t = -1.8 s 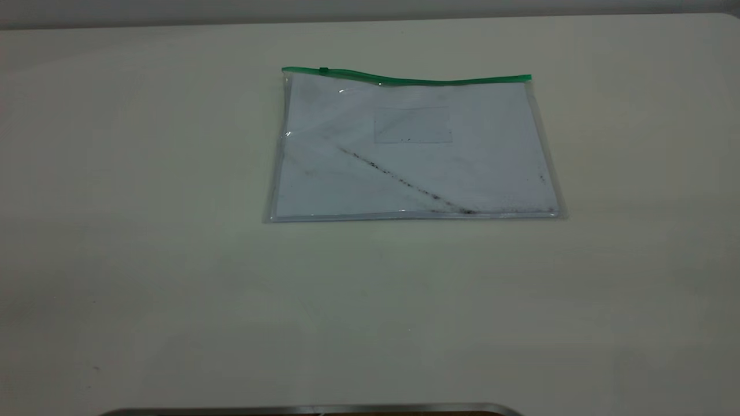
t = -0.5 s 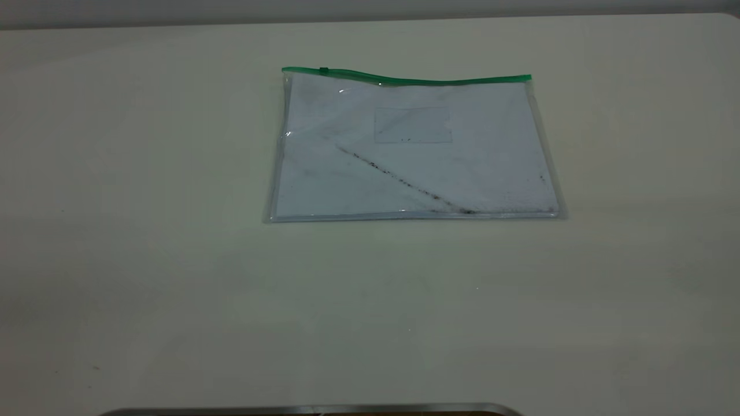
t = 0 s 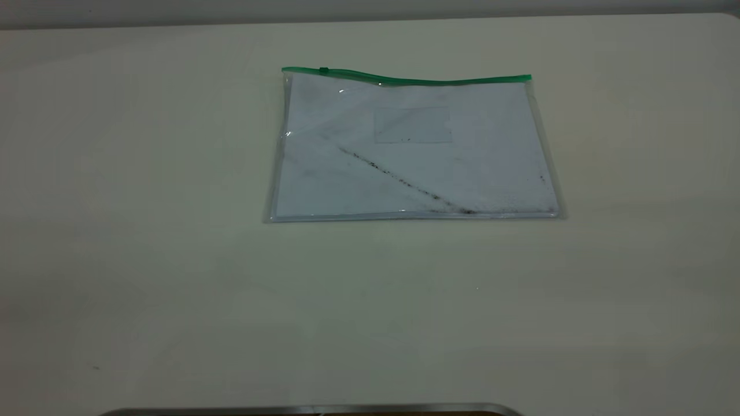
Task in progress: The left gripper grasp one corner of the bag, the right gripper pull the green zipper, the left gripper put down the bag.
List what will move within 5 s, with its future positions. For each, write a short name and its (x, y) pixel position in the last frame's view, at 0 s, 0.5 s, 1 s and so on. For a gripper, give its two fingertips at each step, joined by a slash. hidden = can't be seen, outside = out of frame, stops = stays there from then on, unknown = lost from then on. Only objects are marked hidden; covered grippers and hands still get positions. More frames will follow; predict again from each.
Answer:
clear document bag with green zipper: (413, 148) (413, 148) (413, 148) (413, 148) (413, 148) (413, 148) (413, 148) (413, 147) (413, 147) (412, 148) (379, 171)
robot's left gripper: outside outside outside outside (160, 25)/(194, 17) (245, 60)/(272, 56) (265, 81)/(291, 74) (275, 99)/(300, 92) (304, 103)/(322, 99) (326, 81)/(327, 82) (320, 66)/(319, 68)
robot's right gripper: outside outside outside outside outside outside outside outside outside outside (669, 28)/(722, 12)

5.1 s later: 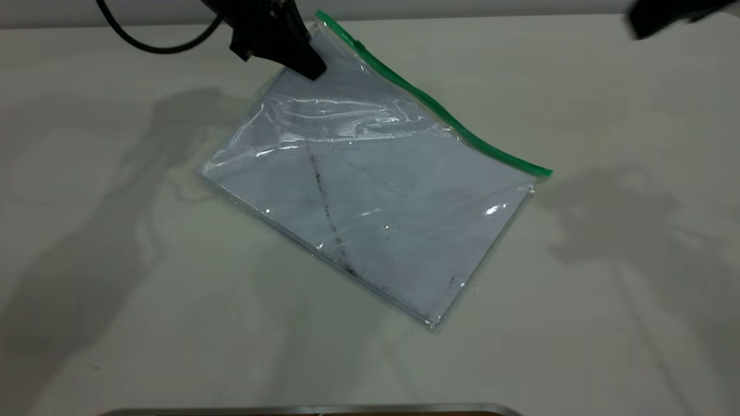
clear document bag with green zipper: (373, 176) (410, 214) (418, 225) (426, 229) (429, 229) (430, 229) (437, 229) (437, 210) (428, 180) (408, 161) (391, 170)
robot's left gripper: (323, 69)/(323, 72) (379, 95)/(377, 98) (401, 103)/(399, 106) (411, 97)/(410, 100) (414, 97)/(412, 100) (414, 97)/(412, 100) (421, 93)/(420, 95) (435, 85)/(434, 88) (418, 40)/(417, 43) (369, 22)/(368, 24) (341, 42)/(341, 44)
robot's right gripper: (635, 31)/(685, 15) (497, 77)/(530, 58) (452, 96)/(479, 76) (423, 88)/(450, 69) (425, 90)/(444, 77) (435, 83)/(438, 82) (457, 93)/(459, 92) (484, 107)/(485, 107) (488, 101)/(490, 100) (509, 135)/(511, 134) (567, 191)/(569, 190)

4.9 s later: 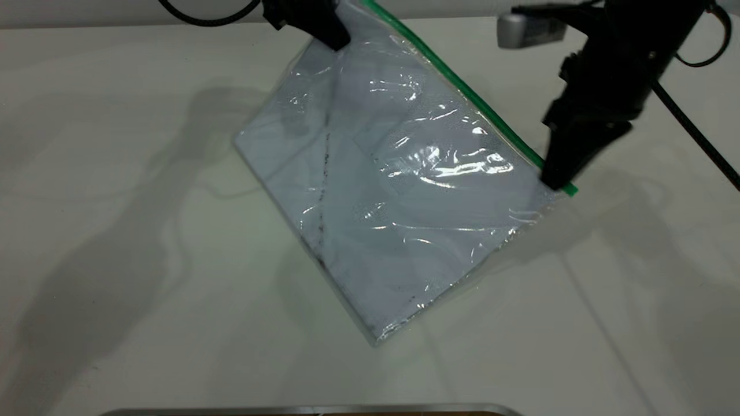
clear document bag with green zipper: (391, 164) (391, 187) (391, 199) stops
robot's left gripper: (345, 39)/(345, 41) (350, 45)/(349, 49) (339, 27)/(342, 51) outside outside outside outside outside outside outside outside
robot's right gripper: (551, 182)/(553, 181) (578, 192)/(581, 190) (571, 181)/(597, 165) outside outside outside outside outside stops

